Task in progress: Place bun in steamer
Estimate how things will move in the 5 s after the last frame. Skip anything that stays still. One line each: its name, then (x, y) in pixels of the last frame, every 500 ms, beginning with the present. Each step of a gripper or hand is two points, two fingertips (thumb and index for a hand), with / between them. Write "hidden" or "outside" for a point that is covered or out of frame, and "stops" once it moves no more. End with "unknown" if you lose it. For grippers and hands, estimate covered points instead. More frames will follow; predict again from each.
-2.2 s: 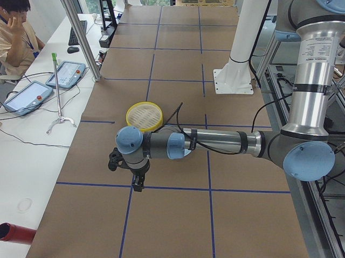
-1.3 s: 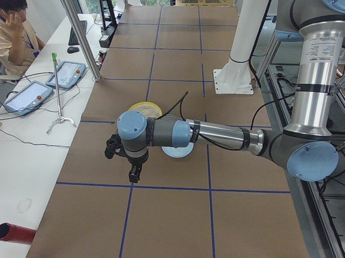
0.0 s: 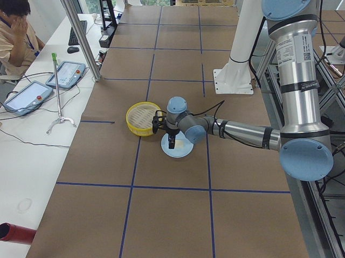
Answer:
white bun: (177, 144) (177, 144) (177, 144) (177, 142) (172, 134) (168, 126) (159, 121) (149, 116) (144, 114) stops
robot gripper: (171, 148)/(172, 142) (176, 150)/(176, 143) (177, 150)/(178, 144) (176, 148)/(177, 142) (172, 139)/(173, 134) (168, 130)/(169, 125) (158, 125)/(159, 121) (148, 121)/(149, 116) (144, 119)/(145, 114) (145, 120)/(146, 115) (146, 120)/(147, 115)
human hand on the left: (12, 21)/(17, 17) (16, 24)/(22, 20) (25, 30)/(30, 27) (34, 33)/(39, 34) (34, 24)/(39, 25) (34, 14)/(40, 16) stops
human hand on the right: (25, 21)/(23, 17) (26, 26)/(24, 21) (32, 33)/(32, 33) (38, 39)/(41, 43) (39, 29)/(39, 33) (39, 19)/(37, 24) (39, 20)/(37, 24) (40, 21)/(38, 25) (39, 20)/(37, 24) (39, 18)/(36, 21) (39, 18)/(37, 21)

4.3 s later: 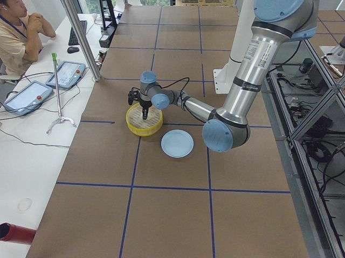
robot gripper: (144, 119)/(146, 114) (146, 120)/(147, 115) (147, 120)/(148, 115) (147, 121)/(148, 115) (143, 123)/(144, 118) (139, 125)/(141, 120) (133, 147)/(135, 142) (131, 164)/(133, 160) (134, 176)/(136, 172) (142, 183)/(143, 178) (150, 190)/(151, 185)

